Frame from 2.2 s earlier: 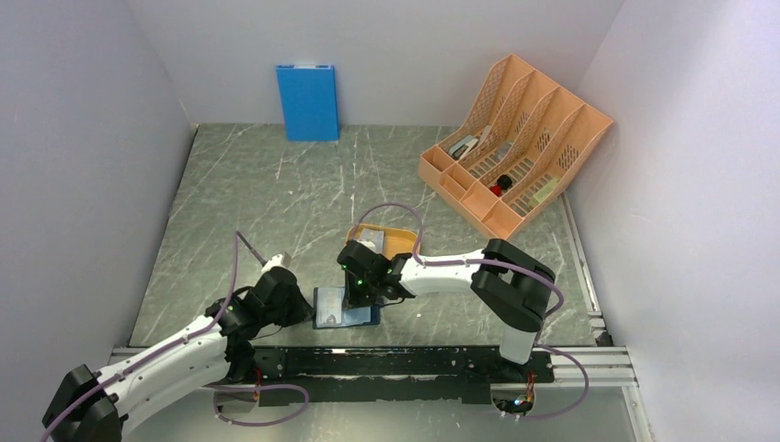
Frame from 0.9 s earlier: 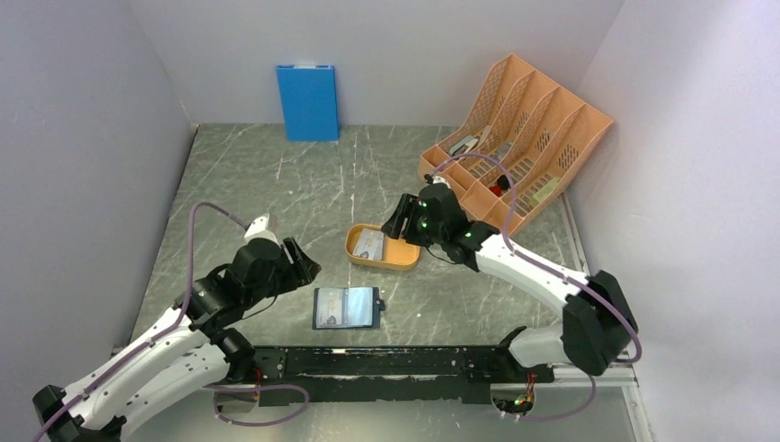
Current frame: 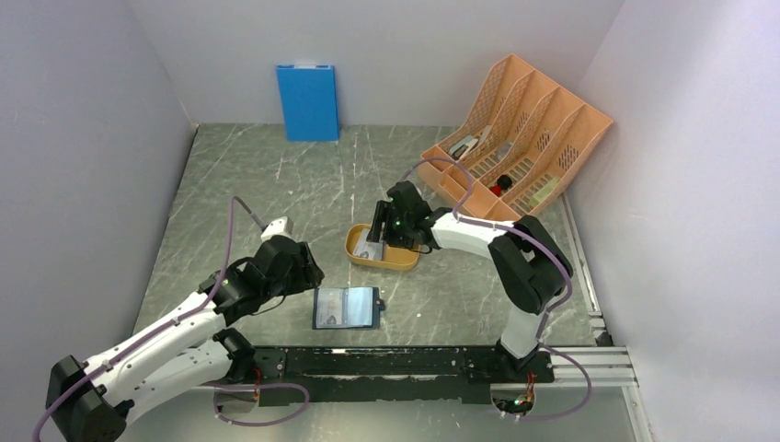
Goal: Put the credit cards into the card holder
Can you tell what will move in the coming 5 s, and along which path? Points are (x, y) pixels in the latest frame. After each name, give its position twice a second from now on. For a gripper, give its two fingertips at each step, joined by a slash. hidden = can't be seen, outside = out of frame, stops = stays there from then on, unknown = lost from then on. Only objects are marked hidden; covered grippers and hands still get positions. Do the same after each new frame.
robot's left gripper: (301, 278)/(322, 273) (302, 280)/(321, 275) (302, 280)/(321, 275) (320, 255)/(345, 251) (350, 239)/(375, 237) (350, 239)/(374, 237) (355, 243)/(377, 241) (360, 245)/(379, 244) (362, 246)/(381, 245) (353, 236)/(370, 234) (356, 237)/(356, 237)
robot's right gripper: (369, 239)/(389, 243) (378, 240)/(384, 241) (383, 240)/(389, 242) (379, 240)/(393, 244) (383, 247)/(397, 252) (384, 248)/(397, 253) (387, 244)/(400, 249) (387, 245)/(399, 250) (384, 243)/(396, 249) (388, 242)/(396, 247) (392, 244)/(397, 247)

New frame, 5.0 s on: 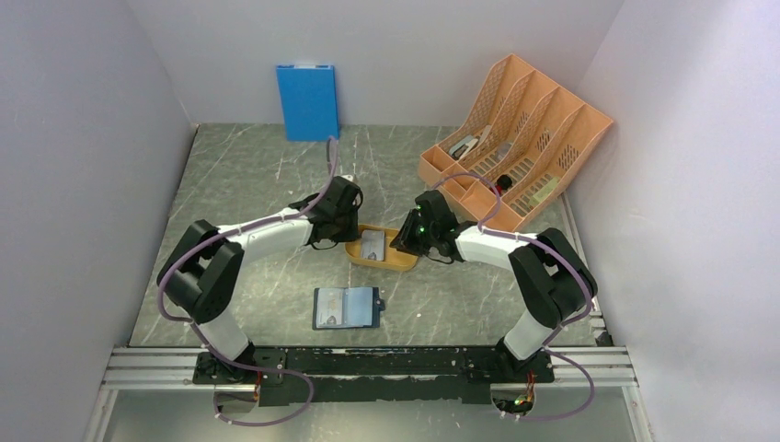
robot's right gripper: (392, 244)/(397, 247) (392, 243)/(397, 246) (391, 243)/(397, 246) (383, 239)/(398, 246) (374, 240)/(387, 245) (380, 242)/(385, 243) stops

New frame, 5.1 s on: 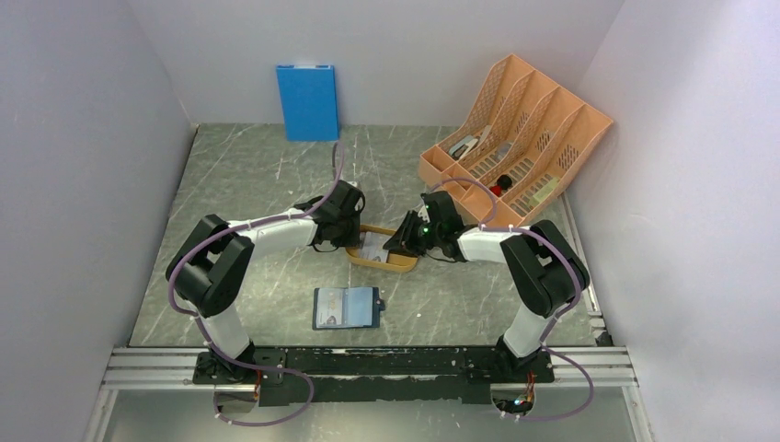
silver credit card: (377, 248) (376, 247) (379, 248) (381, 248) (384, 249) (384, 249) (383, 247) (387, 243) (391, 229) (407, 236) (398, 282)
robot's left gripper: (357, 244)/(358, 244) (358, 244)/(358, 244) (365, 246)/(366, 246) (366, 246)/(367, 246) (364, 245)/(364, 245) (364, 245)/(364, 245) (364, 245)/(364, 245) (363, 245)/(364, 245) (355, 229)/(375, 228) (318, 215)/(348, 212) (325, 291)/(352, 296)
robot's right gripper: (384, 246)/(389, 249) (384, 246)/(391, 251) (385, 246)/(392, 250) (386, 247)/(391, 250) (389, 247)/(395, 250) (393, 249)/(396, 251) (393, 247)/(393, 247) (397, 242)/(397, 242) (402, 224)/(402, 224) (414, 224)/(414, 224) (407, 290)/(407, 290)

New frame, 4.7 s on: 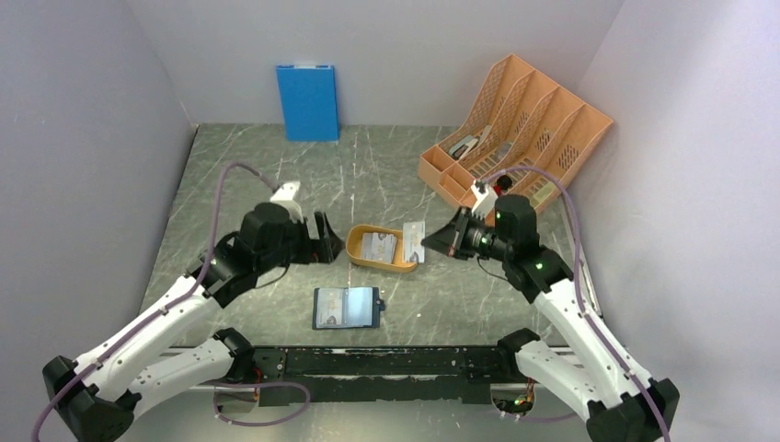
silver credit card: (414, 242) (389, 302) (388, 306) (386, 311) (386, 312) (385, 313) (383, 316) (380, 317) (377, 318) (374, 319) (371, 320)
robot's left gripper: (313, 243)/(344, 244) (331, 296)/(357, 301) (341, 298)/(364, 304) (344, 302)/(364, 308) (344, 299)/(364, 305) (346, 300)/(353, 302) (350, 299)/(350, 299) (350, 299)/(350, 299) (350, 299)/(350, 299) (348, 299)/(350, 300) (338, 296)/(353, 299)
robot's right gripper: (423, 242)/(423, 242) (397, 297)/(397, 297) (396, 302)/(396, 302) (395, 307)/(395, 307) (395, 307)/(395, 307) (393, 310)/(393, 310) (391, 313)/(391, 313) (387, 311)/(387, 311) (385, 314)/(385, 314) (379, 314)/(379, 314) (375, 314)/(375, 314)

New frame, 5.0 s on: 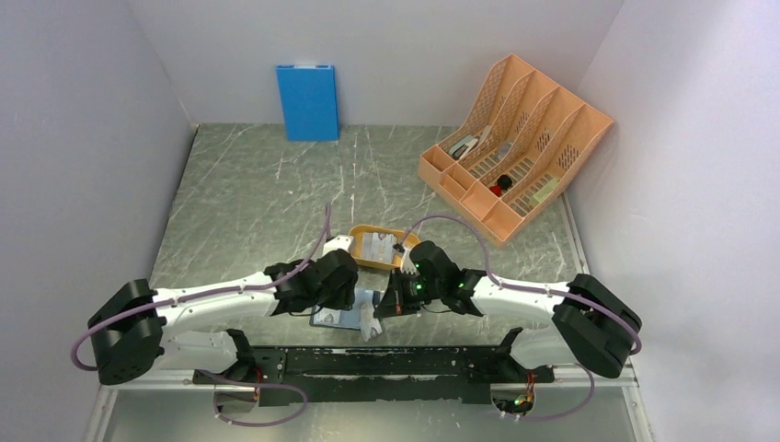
blue card holder: (345, 308) (344, 309) (344, 309) (344, 309) (345, 308) (347, 307) (353, 305) (355, 304) (360, 304) stops
silver credit card: (370, 320) (357, 317) (353, 313) (354, 314) (353, 314) (351, 310) (352, 305) (351, 304) stops
robot's left gripper: (338, 295)/(354, 299) (329, 291)/(349, 293) (317, 296)/(320, 296) (298, 302)/(301, 302) (305, 303)/(308, 303) (311, 304)/(312, 304) (316, 304)/(317, 304) stops
robot's right gripper: (374, 315)/(375, 315) (363, 312)/(363, 312) (359, 307)/(359, 307) (361, 308)/(361, 308) (358, 308)/(358, 308) (358, 305)/(358, 305) (361, 302)/(361, 302) (363, 300)/(363, 300) (361, 301)/(361, 301) (355, 302)/(355, 302) (355, 297)/(366, 301)

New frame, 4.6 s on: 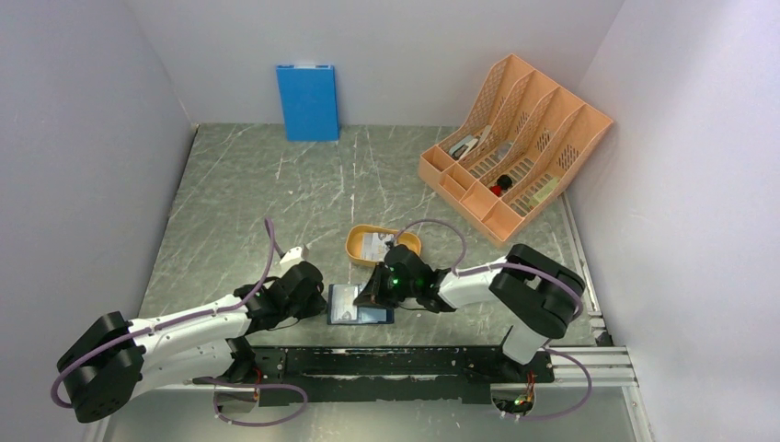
robot's left gripper: (324, 304)/(325, 304) (314, 308)/(321, 306) (325, 255)/(349, 253) (336, 245)/(360, 244) (332, 247)/(354, 247) (331, 249)/(352, 249) (329, 251)/(351, 250) (332, 253)/(352, 253) (339, 257)/(358, 256) (338, 254)/(356, 253) (336, 253)/(354, 252)
robot's right gripper: (355, 302)/(356, 303) (358, 288)/(370, 291) (392, 233)/(406, 238) (386, 245)/(404, 251) (386, 244)/(396, 247) (391, 244)/(395, 246) (389, 246)/(400, 250) (387, 249)/(395, 252) (378, 250)/(385, 252) (369, 246)/(376, 247) (369, 246)/(377, 247)

